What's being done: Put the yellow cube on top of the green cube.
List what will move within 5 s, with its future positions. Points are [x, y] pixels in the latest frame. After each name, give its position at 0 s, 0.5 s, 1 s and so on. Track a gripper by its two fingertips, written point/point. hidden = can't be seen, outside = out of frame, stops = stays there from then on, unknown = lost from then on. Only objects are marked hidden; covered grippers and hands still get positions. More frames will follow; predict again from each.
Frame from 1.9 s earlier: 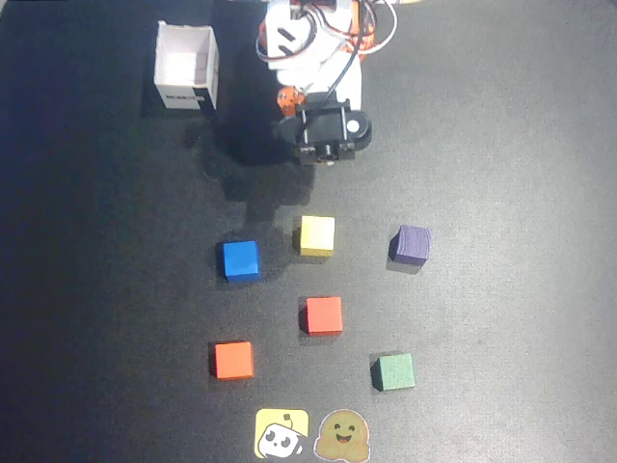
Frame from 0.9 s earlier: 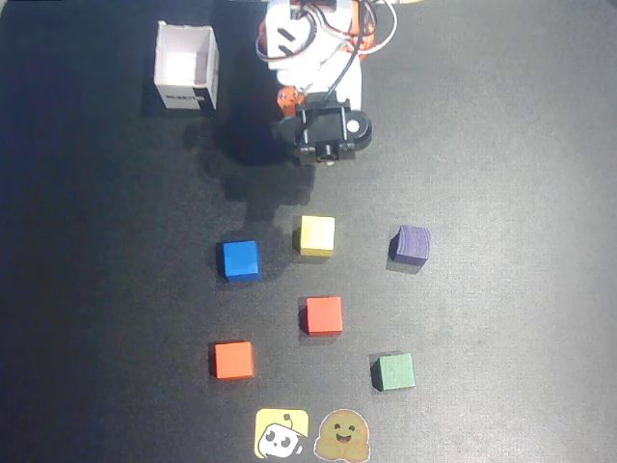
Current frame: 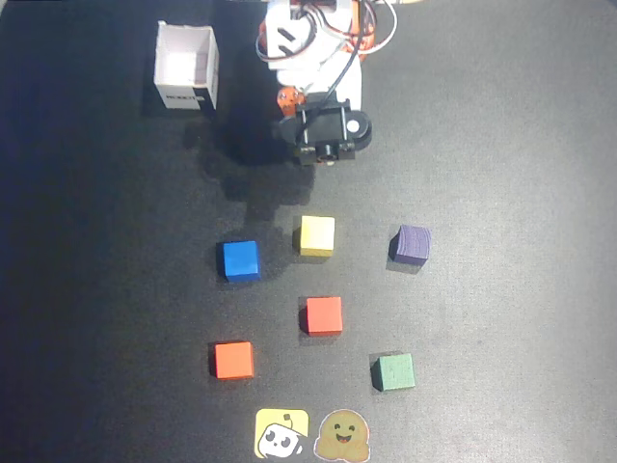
gripper: [316, 173]/[316, 173] [316, 173]/[316, 173] [316, 173]/[316, 173] [316, 173]/[316, 173] [316, 173]/[316, 173] [316, 173]/[316, 173] [316, 174]/[316, 171] [320, 183]/[321, 167] [321, 229]/[323, 202] [334, 257]/[336, 229] [333, 262]/[335, 237]

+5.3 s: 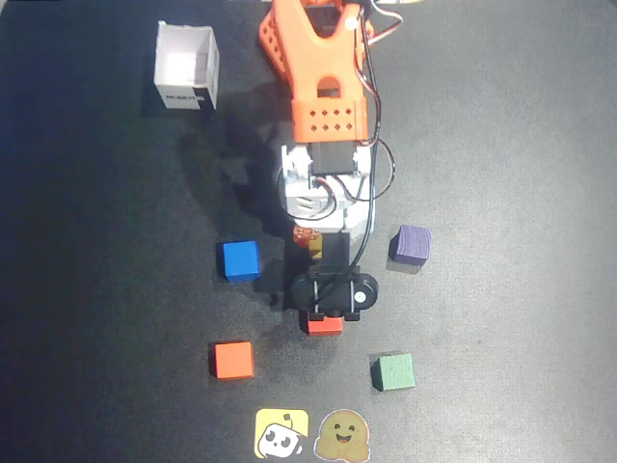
yellow cube: [325, 238] [326, 239] [352, 272] [375, 307] [392, 335] [397, 352] [395, 364] [393, 368] [395, 368] stops
gripper: [333, 264]/[334, 246] [334, 266]/[335, 247] [360, 300]/[359, 281] [389, 337]/[383, 318] [409, 350]/[405, 331] [415, 377]/[412, 358] [415, 389]/[413, 369] [409, 394]/[407, 375] [413, 395]/[411, 376] [416, 396]/[414, 375] [420, 398]/[417, 363]

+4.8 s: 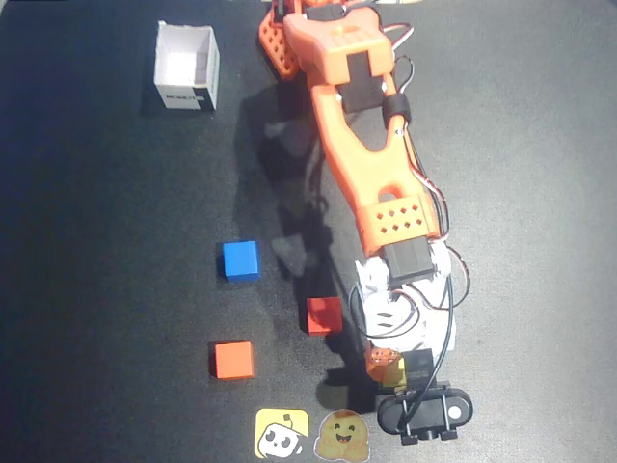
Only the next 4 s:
gripper: [418, 397]/[416, 374] [420, 399]/[419, 362] [423, 388]/[421, 351] [422, 344]/[421, 309] [355, 255]/[355, 255] [329, 202]/[329, 202] [326, 175]/[326, 175] stops

